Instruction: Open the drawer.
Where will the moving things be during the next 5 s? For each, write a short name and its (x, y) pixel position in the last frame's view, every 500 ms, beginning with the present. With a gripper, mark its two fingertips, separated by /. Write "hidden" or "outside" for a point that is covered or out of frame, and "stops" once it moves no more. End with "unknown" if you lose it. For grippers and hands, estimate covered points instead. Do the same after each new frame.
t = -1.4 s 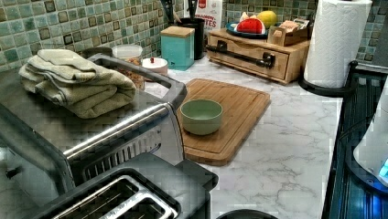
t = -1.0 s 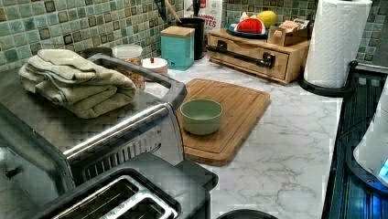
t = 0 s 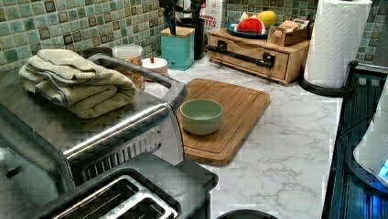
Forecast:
black robot gripper: (173, 34)/(196, 25) (197, 33)/(217, 26) (215, 37)/(235, 31) (224, 46)/(243, 40) (223, 52)/(239, 44) (217, 53)/(232, 44) (216, 55)/(231, 46) (220, 62)/(233, 51) (224, 68)/(236, 55) (227, 75)/(238, 60) (226, 77)/(238, 62)

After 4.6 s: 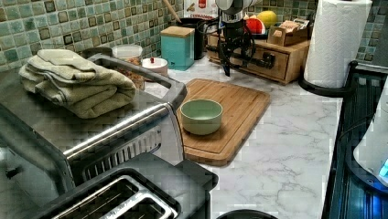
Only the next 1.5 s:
wooden drawer with black handle: (254, 53) (252, 54) (247, 56) (237, 62)
black robot gripper: (228, 76)/(239, 61) (225, 77)/(237, 63) (218, 80)/(233, 66) (204, 85)/(222, 71)

